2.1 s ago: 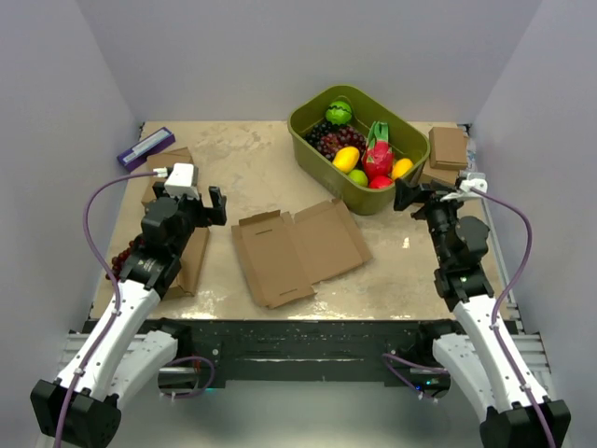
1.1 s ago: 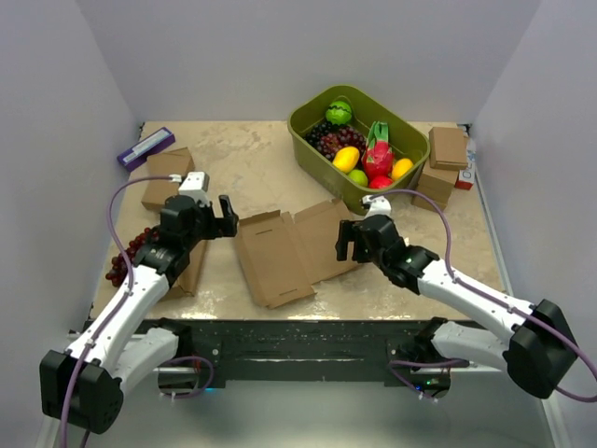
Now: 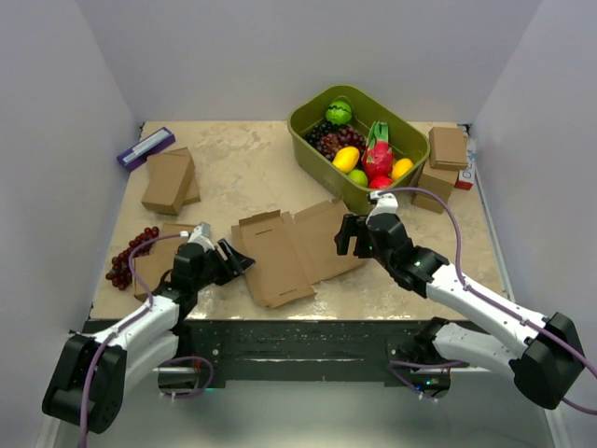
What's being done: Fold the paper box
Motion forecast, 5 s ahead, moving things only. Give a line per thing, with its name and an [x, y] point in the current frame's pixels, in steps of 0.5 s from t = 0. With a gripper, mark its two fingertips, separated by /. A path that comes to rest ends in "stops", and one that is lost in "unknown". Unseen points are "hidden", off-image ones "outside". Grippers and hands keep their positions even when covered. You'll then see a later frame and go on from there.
brown cardboard box blank: [299, 251] [308, 254] [307, 246] [309, 264] [311, 267] [315, 266] [327, 262] [331, 260] [316, 230] [310, 232] [307, 241]
robot's left gripper: [240, 267]/[253, 260] [253, 254]/[253, 254] [258, 220]/[258, 220] [267, 234]/[267, 234] [270, 238]/[270, 238] [267, 230]/[273, 241] [227, 210]/[251, 223] [242, 248]/[262, 255] [239, 243]/[261, 250] [245, 226]/[270, 232] [247, 209]/[273, 217]
robot's right gripper: [336, 237]/[365, 236] [337, 238]/[367, 236] [332, 202]/[361, 187] [313, 223]/[335, 201] [315, 222]/[325, 211] [328, 217]/[328, 217] [353, 217]/[353, 217] [362, 219]/[362, 219] [364, 220]/[365, 220] [358, 219]/[358, 219] [358, 223]/[358, 223]

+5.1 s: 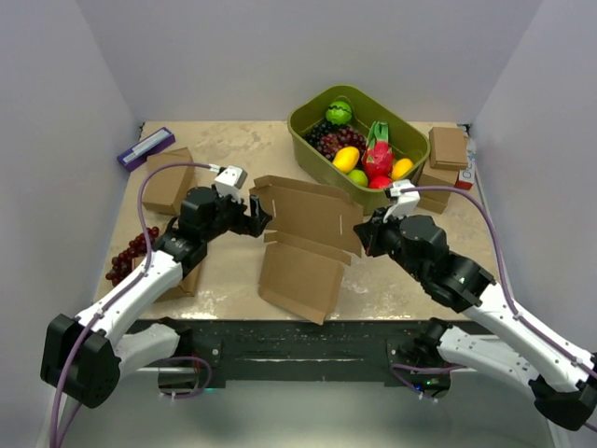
brown cardboard box blank: [306, 244] [305, 251] [301, 252] [298, 252] [299, 253] [304, 261] [307, 263] [309, 264] [311, 264] [316, 263] [320, 262]
robot's left gripper: [247, 207]/[270, 216] [247, 208]/[264, 214] [254, 211]/[254, 211] [243, 213]/[243, 213] [245, 235]/[245, 235] [253, 237]/[253, 237] [256, 240]/[256, 240] [256, 242]/[256, 242] [256, 244]/[256, 244] [253, 241]/[262, 245] [254, 237]/[268, 245]
robot's right gripper: [356, 226]/[356, 226] [355, 230]/[355, 230] [354, 231]/[354, 231] [338, 224]/[363, 222] [299, 223]/[319, 230] [304, 207]/[317, 223] [310, 209]/[321, 227] [311, 214]/[317, 224] [312, 219]/[315, 226] [316, 221]/[316, 221] [317, 221]/[317, 221]

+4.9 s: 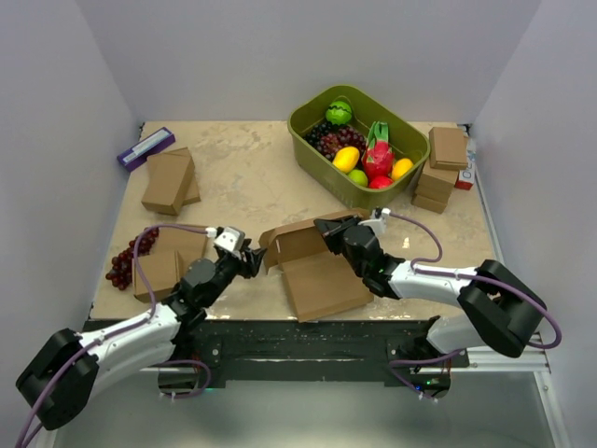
robot's left gripper: [251, 239]/[265, 246] [260, 233]/[274, 239] [260, 230]/[279, 239] [253, 240]/[276, 250] [256, 259]/[277, 268] [259, 257]/[280, 264] [267, 248]/[291, 255] [246, 241]/[270, 248] [233, 248]/[258, 250] [254, 248]/[274, 255] [268, 251]/[282, 260]

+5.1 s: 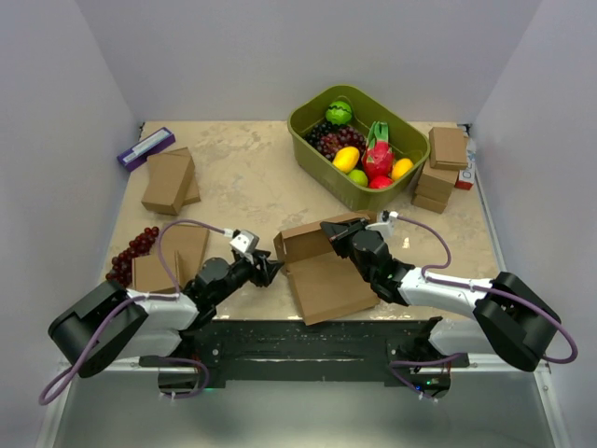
brown cardboard box blank: [329, 265] [332, 264] [334, 261] [331, 259] [329, 259] [329, 259] [328, 259] [325, 258] [318, 258] [310, 259] [309, 262]
robot's left gripper: [271, 252]/[283, 260] [282, 249]/[288, 255] [287, 246]/[292, 249] [285, 239]/[289, 240] [286, 236]/[290, 237] [288, 235]/[294, 238] [286, 233]/[296, 237] [287, 230]/[291, 231] [287, 224]/[288, 224] [273, 227]/[274, 228] [271, 233]/[272, 234]
robot's right gripper: [323, 224]/[323, 224] [324, 223]/[324, 223] [327, 220]/[327, 220] [328, 219]/[328, 219] [326, 220]/[327, 220] [327, 220]/[327, 220] [326, 220]/[326, 220] [325, 221]/[325, 221] [325, 222]/[326, 223] [340, 235]/[360, 244] [352, 258]/[373, 260]

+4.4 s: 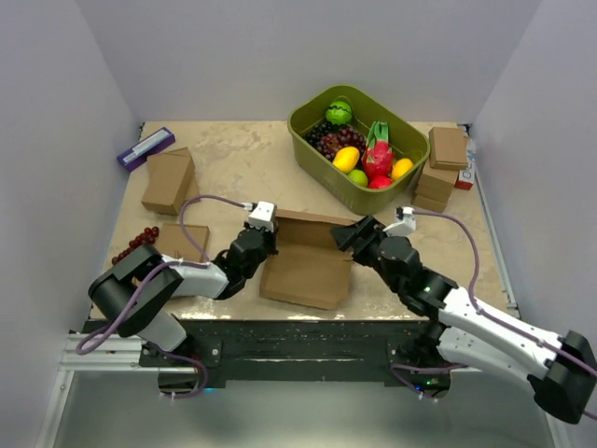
brown cardboard box blank: [311, 259] [309, 262] [308, 265] [306, 267] [304, 265] [300, 270] [298, 273] [298, 273] [299, 273] [301, 271] [302, 268]
robot's left gripper: [276, 225]/[276, 226] [271, 233]/[272, 233] [274, 236]/[275, 236] [271, 231]/[272, 231] [270, 231]/[271, 232] [251, 237]/[269, 241] [243, 234]/[272, 240] [243, 221]/[268, 223] [251, 224]/[272, 226] [256, 225]/[270, 226] [260, 225]/[269, 226]
robot's right gripper: [332, 229]/[350, 239] [352, 255]/[373, 257] [357, 260]/[362, 260] [356, 260]/[356, 260] [352, 262]/[359, 261] [344, 252]/[368, 253] [337, 243]/[358, 246] [328, 242]/[347, 246] [325, 242]/[345, 247] [327, 240]/[346, 247] [331, 233]/[352, 239]

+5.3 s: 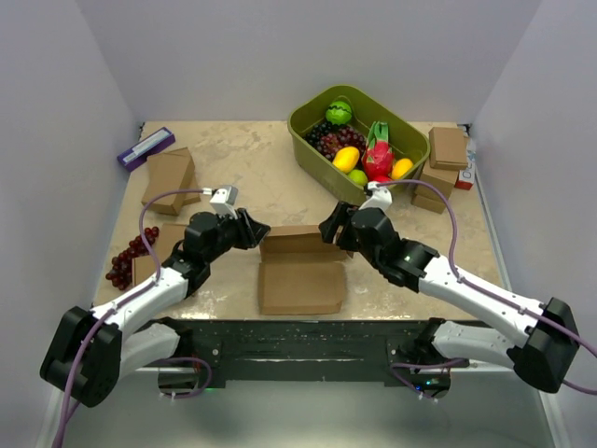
robot's left gripper: [261, 226]/[268, 227] [261, 226]/[268, 227] [261, 226]/[268, 227] [261, 227]/[268, 227] [262, 228]/[268, 229] [264, 230]/[269, 231] [252, 227]/[271, 229] [255, 237]/[270, 236] [258, 233]/[272, 232] [266, 232]/[273, 231] [268, 231]/[273, 231]
robot's right gripper: [322, 225]/[344, 229] [324, 223]/[346, 227] [323, 225]/[341, 230] [321, 227]/[334, 233] [325, 226]/[330, 233] [328, 224]/[329, 225] [328, 222]/[328, 223] [330, 222]/[331, 223] [332, 223]/[332, 224] [333, 223]/[335, 226] [342, 239]/[354, 247]

